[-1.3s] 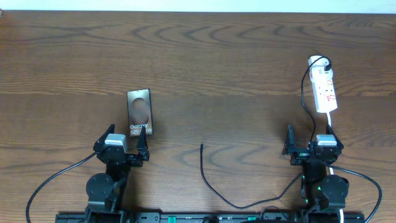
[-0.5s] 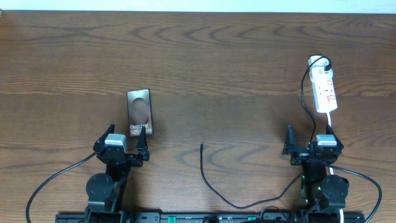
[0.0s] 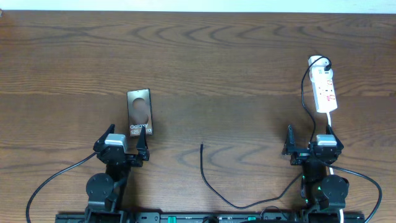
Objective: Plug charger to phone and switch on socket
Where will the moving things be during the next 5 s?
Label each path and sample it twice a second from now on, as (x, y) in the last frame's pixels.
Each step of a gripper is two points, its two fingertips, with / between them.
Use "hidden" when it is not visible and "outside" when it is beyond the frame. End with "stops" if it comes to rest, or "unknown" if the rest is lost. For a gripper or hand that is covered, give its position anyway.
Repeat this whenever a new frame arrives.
robot's left gripper: (116, 125)/(144, 129) (116, 125)/(144, 129) (116, 125)/(144, 129) (116, 125)/(144, 129) (116, 125)/(144, 129) (116, 125)/(144, 129) (116, 125)/(144, 129) (110, 121)/(140, 125) (113, 97)/(143, 100) (127, 96)/(150, 97) (124, 98)/(154, 97)

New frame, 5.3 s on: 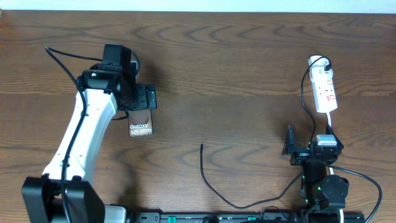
robot's left gripper: (123, 103)/(153, 101) (126, 109)/(155, 107) (127, 111)/(154, 110) (127, 112)/(154, 110) (128, 116)/(154, 115) (128, 114)/(155, 113) (128, 115)/(155, 113) (129, 115)/(155, 113) (129, 115)/(155, 113) (130, 115)/(154, 113) (132, 114)/(153, 113)

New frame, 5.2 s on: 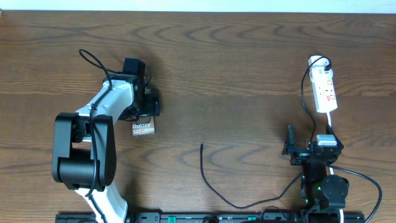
Galaxy smartphone: (142, 112) (142, 112) (142, 112) (141, 109) (155, 102) (170, 101) (184, 99) (190, 98) (194, 97) stops
robot's left gripper: (131, 115)/(154, 113) (133, 114)/(153, 113) (133, 114)/(153, 113) (132, 112)/(152, 110) (144, 103)/(164, 101) (173, 104)/(187, 100) (183, 108)/(192, 90) (189, 104)/(194, 81) stops

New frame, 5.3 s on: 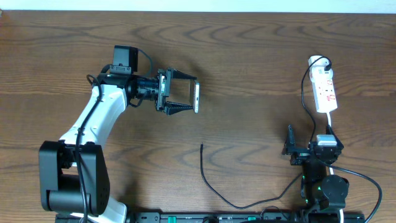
Galaxy smartphone: (194, 96) (194, 96) (194, 96) (183, 94) (177, 93) (174, 93) (170, 92) (168, 93) (179, 99) (196, 106) (200, 107)
robot's left gripper: (192, 104)/(195, 79) (192, 104)/(195, 79) (192, 104)/(195, 79) (181, 101)/(187, 80) (174, 101)/(182, 81) (172, 100)/(180, 80) (166, 99)/(174, 79) (163, 101)/(170, 80) (177, 109)/(184, 87) (194, 114)/(201, 93) (200, 113)/(208, 92)
robot's right gripper: (290, 127)/(325, 127) (290, 127)/(325, 127) (290, 127)/(325, 127) (290, 127)/(325, 127) (292, 123)/(328, 123) (278, 120)/(304, 114) (243, 95)/(252, 88) (210, 103)/(219, 102) (194, 104)/(208, 101) (196, 102)/(208, 100) (203, 102)/(205, 102)

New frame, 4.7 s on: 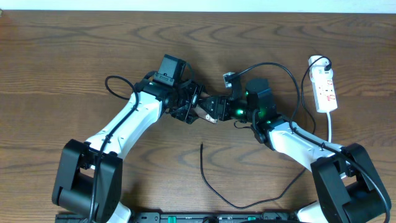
Galaxy smartphone: (200, 107) (201, 107) (209, 103) (223, 91) (216, 79) (205, 75) (198, 79) (199, 77) (183, 74) (139, 69) (126, 69)
robot's left gripper: (198, 114)/(206, 93) (200, 112)/(207, 92) (201, 113)/(210, 88) (199, 95)/(207, 69) (195, 83)/(201, 58) (190, 79)/(196, 54) (194, 79)/(200, 56) (195, 67)/(196, 66) (187, 65)/(187, 64) (137, 56)/(137, 55) (117, 58)/(116, 58)
robot's right gripper: (199, 103)/(207, 102) (204, 103)/(204, 103) (212, 102)/(212, 102) (230, 90)/(230, 90) (228, 75)/(228, 76) (210, 77)/(210, 77) (201, 78)/(201, 78) (201, 76)/(201, 77) (205, 59)/(197, 85) (221, 64)/(219, 78) (184, 115)/(197, 124)

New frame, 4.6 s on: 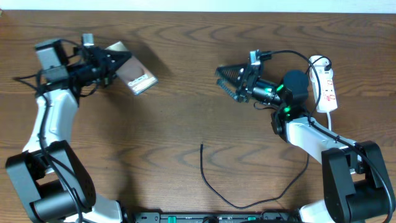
Galaxy smartphone: (131, 68) (125, 69) (119, 71) (114, 72) (114, 72) (114, 72) (114, 72) (114, 72) (114, 72) (115, 72) (122, 71)
black charger cable: (292, 183) (292, 183) (292, 183) (292, 183) (292, 183) (292, 183) (292, 183) (292, 183) (289, 179) (282, 173) (271, 170)
robot's left gripper: (129, 56)/(129, 55) (117, 58)/(116, 58) (116, 58)/(116, 57) (116, 58)/(116, 57) (116, 58)/(116, 57) (116, 58)/(116, 57) (116, 58)/(116, 57) (116, 58)/(116, 57) (116, 58)/(116, 57) (116, 58)/(116, 57) (128, 58)/(128, 58)
robot's right gripper: (217, 72)/(216, 83) (183, 124)/(201, 132) (187, 140)/(215, 143) (183, 147)/(211, 150) (190, 150)/(214, 155) (186, 155)/(208, 158) (195, 153)/(209, 156) (201, 154)/(202, 154) (198, 142)/(198, 142) (199, 103)/(199, 103) (168, 123)/(168, 123)

